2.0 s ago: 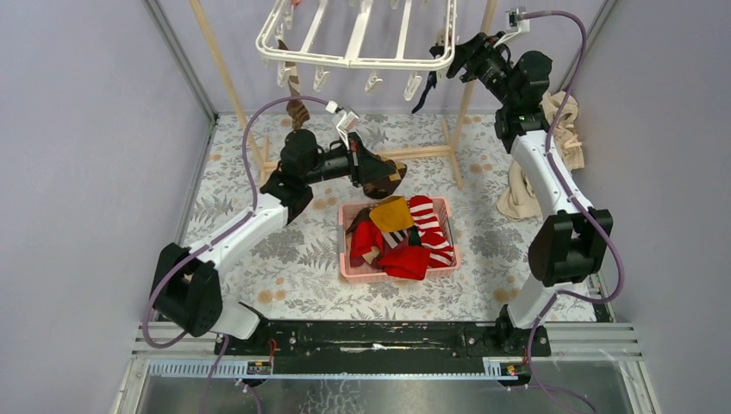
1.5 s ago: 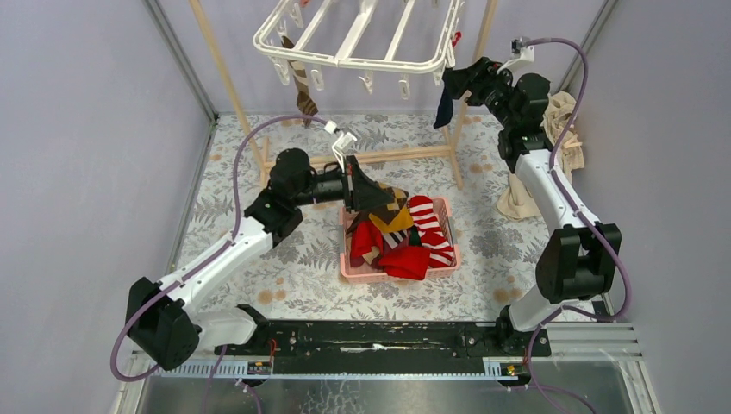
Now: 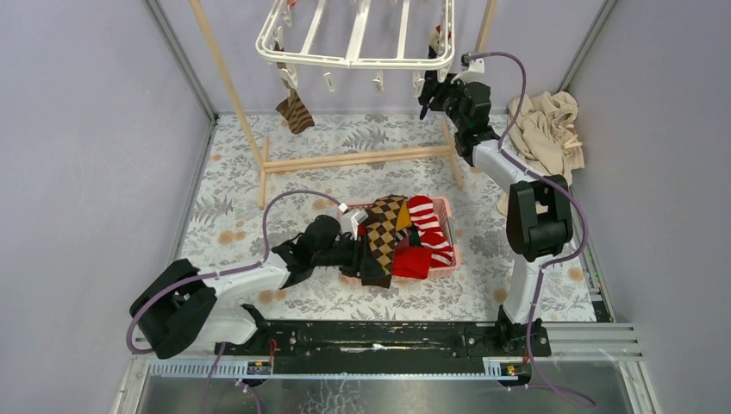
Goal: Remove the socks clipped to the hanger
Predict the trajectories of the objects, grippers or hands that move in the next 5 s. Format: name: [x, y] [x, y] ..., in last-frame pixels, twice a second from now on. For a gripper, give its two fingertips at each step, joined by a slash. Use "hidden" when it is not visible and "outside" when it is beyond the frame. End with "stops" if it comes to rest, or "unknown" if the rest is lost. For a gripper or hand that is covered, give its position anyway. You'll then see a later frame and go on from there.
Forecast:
navy sock with cream and red cuff: [432, 75] [440, 75] [445, 82] [443, 104] [440, 113] [438, 114] [434, 115] [429, 115] [423, 115] stops
brown striped sock: [291, 96] [297, 99] [303, 97] [291, 92] [305, 77] [313, 75] [315, 77] [310, 76] stops
robot's left gripper: [378, 271]/[386, 273] [378, 244]/[398, 251] [364, 217]/[387, 222] [391, 159]/[411, 166] [404, 142]/[419, 149] [411, 133]/[420, 142] [421, 137]/[421, 137] [409, 132]/[409, 132] stops
robot's right gripper: [417, 83]/[429, 84] [433, 79]/[433, 79] [437, 82]/[437, 82] [429, 115]/[429, 115] [424, 128]/[424, 128] [421, 127]/[421, 127] [420, 129]/[420, 129] [429, 107]/[439, 107] [433, 64]/[458, 59] [432, 53]/[455, 51] [436, 40]/[458, 37]

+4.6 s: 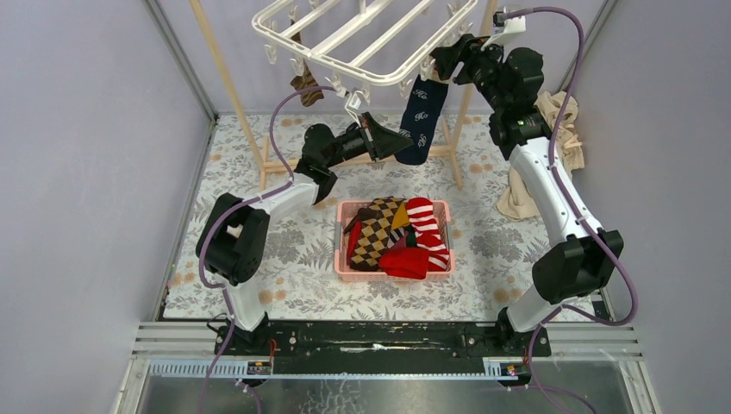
navy sock with cream and red cuff: [421, 116] [422, 114] [423, 112] [403, 163] [395, 208] [392, 233] [385, 237] [378, 246] [384, 250] stops
robot's left gripper: [408, 135]/[408, 135] [408, 134]/[408, 134] [407, 134]/[407, 134] [404, 142]/[404, 142] [415, 190]/[415, 190] [387, 237]/[405, 239] [376, 216]/[395, 225] [361, 232]/[383, 238] stops
robot's right gripper: [433, 49]/[455, 47] [436, 39]/[457, 37] [441, 33]/[453, 32] [436, 35]/[456, 34] [435, 106]/[459, 108] [419, 171]/[438, 172] [385, 212]/[404, 210] [380, 223]/[386, 222] [398, 222]/[398, 222] [391, 238]/[395, 237] [390, 225]/[413, 218]

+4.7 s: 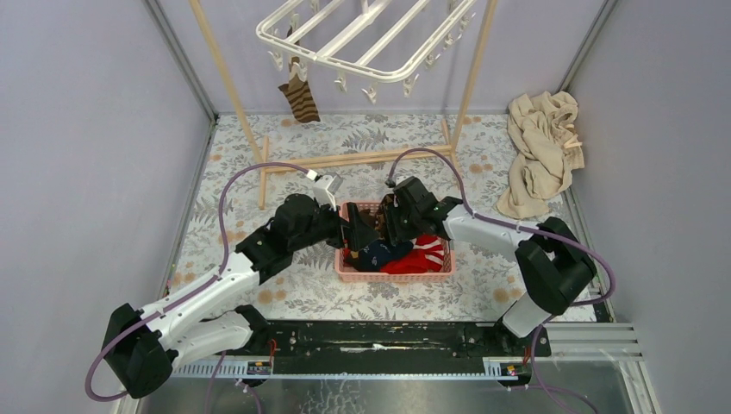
brown striped sock: [298, 87] [305, 81] [306, 83] [311, 79] [305, 83] [306, 79] [307, 79] [308, 80] [308, 80] [302, 76] [312, 79]
robot's left gripper: [357, 228]/[380, 234] [357, 228]/[380, 234] [355, 230]/[378, 236] [356, 226]/[379, 233] [356, 223]/[380, 229] [316, 171]/[343, 168] [314, 128]/[344, 125] [305, 110]/[334, 107] [298, 92]/[328, 89] [281, 98]/[311, 91] [277, 85]/[307, 78]
robot's right gripper: [387, 239]/[400, 235] [387, 221]/[411, 214] [390, 220]/[398, 218] [400, 233]/[400, 233] [387, 233]/[399, 230] [396, 196]/[423, 188] [398, 201]/[426, 193] [403, 206]/[429, 198] [398, 211]/[423, 203] stops

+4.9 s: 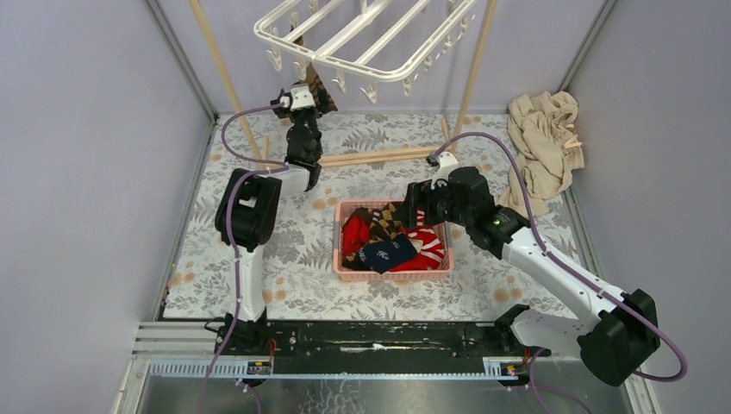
brown striped sock: [312, 79] [311, 78] [290, 80] [272, 103] [276, 125] [269, 126] [277, 132] [288, 138] [300, 143] [313, 148] [337, 154]
white clip hanger: [365, 27] [367, 27] [363, 27] [364, 24] [365, 27] [365, 31] [368, 30] [368, 29] [362, 31] [356, 33] [348, 33]
robot's left gripper: [276, 89]/[306, 81] [295, 74]/[295, 74] [281, 84]/[281, 84] [260, 98]/[260, 98] [263, 126]/[263, 126] [256, 131]/[256, 131] [281, 136]/[281, 136] [283, 143]/[283, 143] [279, 148]/[279, 148] [297, 152]/[297, 152] [329, 157]/[329, 157]
robot's right gripper: [396, 213]/[419, 206] [396, 213]/[419, 206] [402, 213]/[425, 205] [413, 202]/[437, 193] [406, 186]/[428, 178] [403, 183]/[425, 175] [384, 160]/[400, 154] [359, 117]/[370, 115] [355, 73]/[363, 77] [407, 42]/[410, 48] [429, 24]/[433, 38]

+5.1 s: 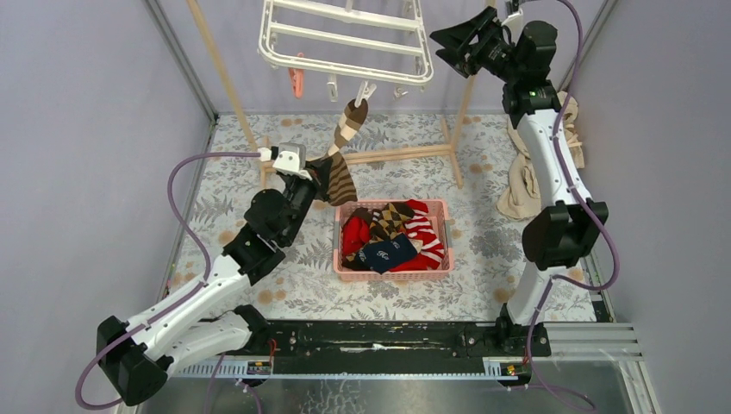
brown striped sock: [344, 156] [345, 154] [336, 155] [333, 157] [329, 165] [327, 169] [333, 169] [331, 168] [330, 167] [330, 169] [330, 177]
white clip hanger: [346, 33] [357, 33] [353, 30] [361, 30] [352, 32] stops
robot's left gripper: [332, 158]/[332, 158] [339, 158]/[339, 158] [340, 160]/[340, 160] [337, 163]/[337, 163] [329, 173]/[329, 173] [324, 176]/[324, 176] [331, 179]/[331, 179] [329, 179]/[329, 179] stops
robot's right gripper: [432, 34]/[438, 50] [449, 77]/[463, 86] [397, 104]/[411, 106] [349, 109]/[364, 109] [313, 118]/[331, 116] [317, 113]/[341, 110] [331, 105]/[358, 100] [319, 112]/[345, 108] [321, 100]/[349, 97] [322, 99]/[346, 96] [333, 95]/[341, 94]

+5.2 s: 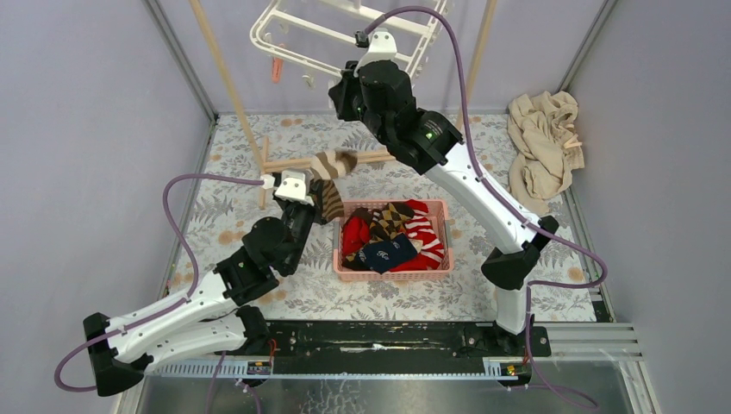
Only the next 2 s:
brown striped sock: [330, 180] [355, 201] [383, 217] [392, 229] [386, 227]
robot's left gripper: [324, 179]/[324, 179] [335, 178]/[335, 178] [383, 199]/[383, 199] [387, 222]/[414, 236] [362, 203]/[393, 216]
robot's right gripper: [336, 91]/[337, 91] [325, 121]/[357, 117] [391, 163]/[424, 157] [402, 209]/[432, 204] [400, 229]/[427, 225]

